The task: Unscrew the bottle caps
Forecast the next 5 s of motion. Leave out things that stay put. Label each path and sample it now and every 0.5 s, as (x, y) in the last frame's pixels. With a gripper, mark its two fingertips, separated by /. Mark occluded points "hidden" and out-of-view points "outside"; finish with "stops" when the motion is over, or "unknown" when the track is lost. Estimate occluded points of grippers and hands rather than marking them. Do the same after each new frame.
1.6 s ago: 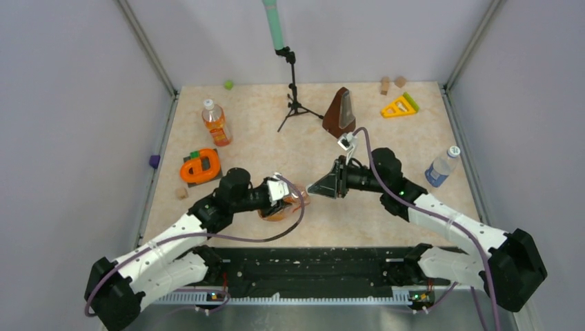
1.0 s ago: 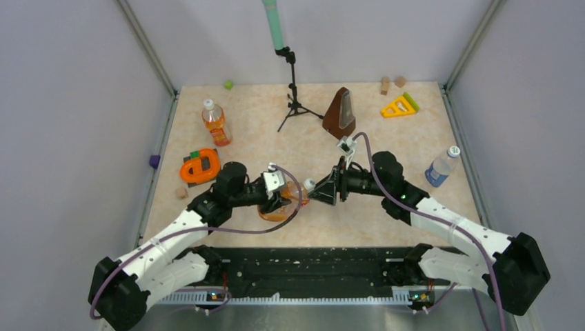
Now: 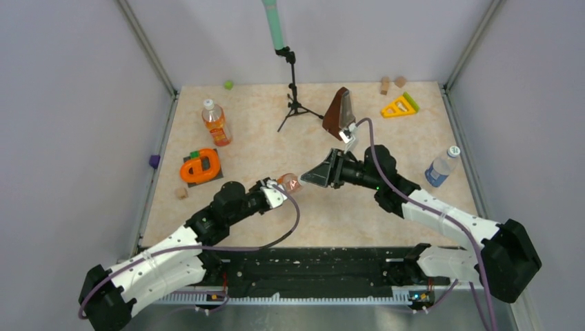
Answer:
orange-labelled plastic bottle: (277, 189) (280, 196) (282, 202) (285, 204) (287, 202) (286, 198) (285, 197) (287, 202) (290, 208) (288, 201) (287, 192)
white bottle cap: (303, 179) (306, 184) (310, 189) (313, 189) (317, 186) (315, 184) (314, 184) (315, 189) (317, 195) (316, 187) (315, 180)
robot's left gripper: (280, 183)/(284, 192) (281, 184)/(285, 193) (284, 191)/(288, 200) (295, 210)/(296, 219) (293, 195)/(296, 204) (289, 191)/(292, 200) (290, 189)/(294, 198) (291, 193)/(294, 202) (296, 207)/(298, 216) (292, 191)/(295, 200) (291, 184)/(295, 193)
robot's right gripper: (302, 176)/(307, 176) (302, 179)/(305, 179) (305, 184)/(308, 183) (316, 200)/(317, 197) (318, 192)/(326, 185) (316, 181)/(324, 180) (315, 182)/(319, 182) (314, 186)/(317, 184) (313, 201)/(317, 195) (315, 189)/(324, 182) (317, 176)/(326, 177)

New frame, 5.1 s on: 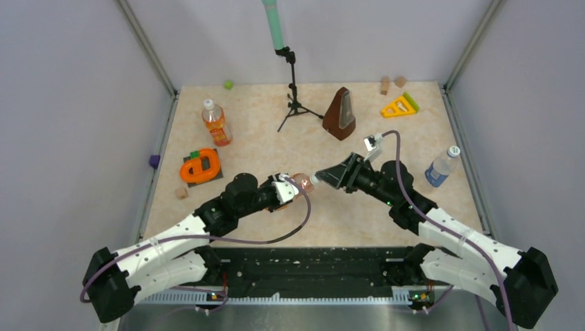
orange-labelled plastic bottle: (288, 189) (288, 191) (287, 197) (290, 209) (292, 208) (292, 196) (292, 189) (290, 195) (292, 206) (292, 200) (289, 187)
white bottle cap: (314, 179) (314, 180) (314, 185) (318, 197) (321, 193) (323, 181) (321, 180) (317, 183) (320, 189) (323, 183) (318, 179)
robot's left gripper: (291, 183)/(295, 192) (292, 185)/(295, 194) (292, 187)/(296, 196) (298, 207)/(299, 217) (302, 198)/(304, 208) (297, 186)/(301, 195) (296, 182)/(300, 192) (294, 187)/(298, 197) (299, 202)/(302, 211) (299, 190)/(302, 199) (292, 181)/(296, 190)
robot's right gripper: (317, 173)/(324, 174) (314, 177)/(318, 178) (314, 180)/(317, 179) (318, 200)/(320, 197) (318, 204)/(323, 195) (321, 189)/(330, 183) (319, 177)/(324, 176) (317, 181)/(320, 180) (318, 192)/(320, 188) (321, 195)/(329, 186) (320, 184)/(329, 181)

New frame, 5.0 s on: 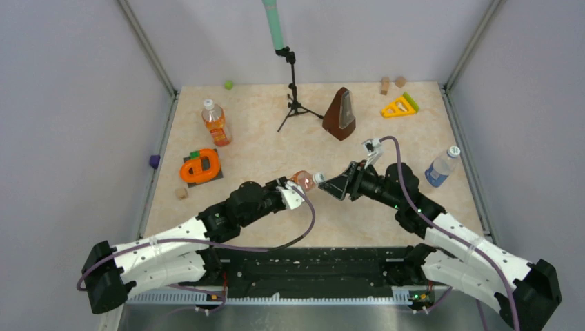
robot's left gripper: (292, 180)/(296, 189) (290, 179)/(294, 187) (289, 179)/(294, 188) (290, 180)/(294, 189) (291, 186)/(295, 195) (297, 199)/(299, 209) (293, 191)/(296, 200) (290, 188)/(294, 198) (286, 184)/(291, 192) stops
robot's right gripper: (320, 184)/(328, 181) (318, 178)/(326, 177) (318, 178)/(323, 178) (316, 179)/(321, 179) (316, 182)/(319, 181) (319, 193)/(321, 190) (318, 196)/(324, 189) (317, 185)/(324, 181) (313, 183)/(319, 181) (312, 182)/(318, 180) (310, 180)/(314, 180)

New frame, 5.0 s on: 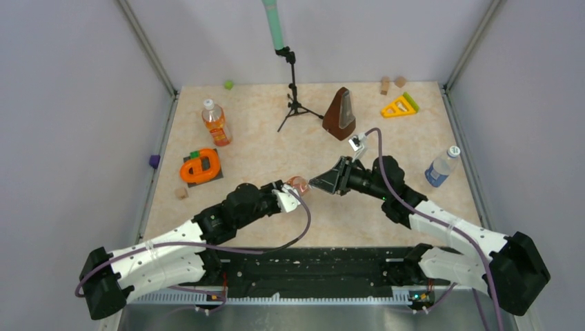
orange-labelled plastic bottle: (284, 192) (284, 192) (285, 193) (285, 195) (287, 205) (286, 201) (284, 192) stops
robot's left gripper: (287, 185)/(291, 194) (287, 184)/(291, 193) (289, 186)/(292, 195) (289, 188)/(293, 197) (293, 197)/(296, 207) (292, 192)/(296, 201) (287, 185)/(291, 194) (284, 182)/(289, 191) (286, 183)/(290, 192) stops
robot's right gripper: (310, 180)/(314, 180) (312, 182)/(317, 181) (313, 182)/(318, 180) (314, 183)/(317, 181) (315, 192)/(318, 189) (314, 192)/(321, 186) (314, 182)/(320, 179) (312, 180)/(318, 179) (311, 180)/(317, 179) (311, 180)/(314, 179) (310, 185)/(314, 183)

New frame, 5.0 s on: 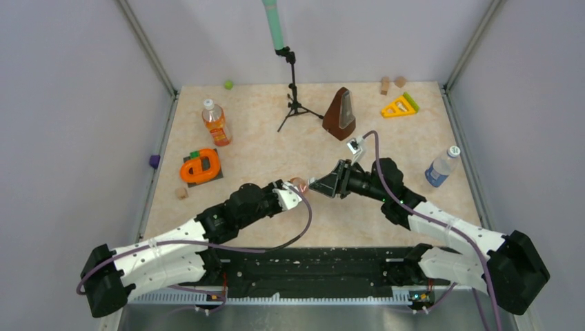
orange-labelled plastic bottle: (284, 193) (284, 193) (284, 194) (284, 195) (284, 196) (284, 198) (283, 203) (289, 213) (286, 217) (279, 215) (276, 215)
white bottle cap: (312, 183) (311, 183) (311, 184) (311, 186) (311, 186) (311, 187) (312, 187) (320, 197) hidden hidden hidden
robot's left gripper: (287, 186)/(291, 195) (286, 187)/(290, 195) (287, 188)/(291, 196) (286, 189)/(291, 198) (286, 190)/(290, 199) (286, 190)/(290, 199) (289, 194)/(291, 203) (299, 207)/(297, 216) (293, 214)/(288, 222) (283, 207)/(279, 216) (281, 208)/(278, 218)
robot's right gripper: (310, 185)/(314, 183) (311, 184)/(314, 183) (310, 183)/(315, 182) (311, 184)/(315, 183) (311, 185)/(316, 184) (311, 186)/(314, 185) (310, 189)/(312, 185) (318, 202)/(318, 192) (323, 189)/(324, 179) (338, 159)/(345, 155) (360, 154)/(367, 155)

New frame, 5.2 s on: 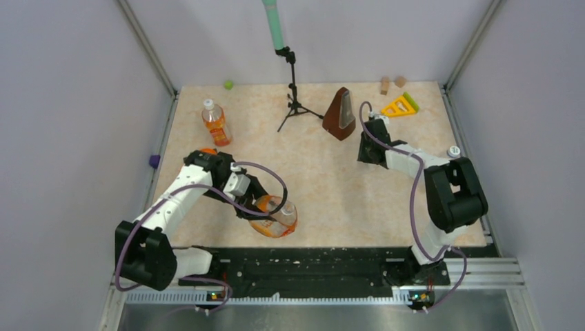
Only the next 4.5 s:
orange-labelled plastic bottle: (275, 216) (275, 216) (274, 217) (274, 217) (274, 216) (273, 216) (277, 215) (307, 192) (347, 170) (351, 171)
robot's left gripper: (281, 209)/(277, 219) (280, 209)/(277, 219) (280, 209)/(276, 219) (280, 209)/(277, 219) (280, 208)/(277, 218) (280, 207)/(277, 217) (283, 198)/(273, 226) (276, 183)/(270, 210) (260, 169)/(258, 205) (218, 153)/(235, 184)
robot's right gripper: (362, 157)/(368, 158) (363, 154)/(374, 156) (341, 134)/(357, 132) (300, 196)/(306, 180) (290, 213)/(294, 193) (281, 211)/(284, 196) (282, 203)/(284, 195) (305, 183)/(311, 178) (352, 156)/(360, 154) (358, 157)/(366, 156)

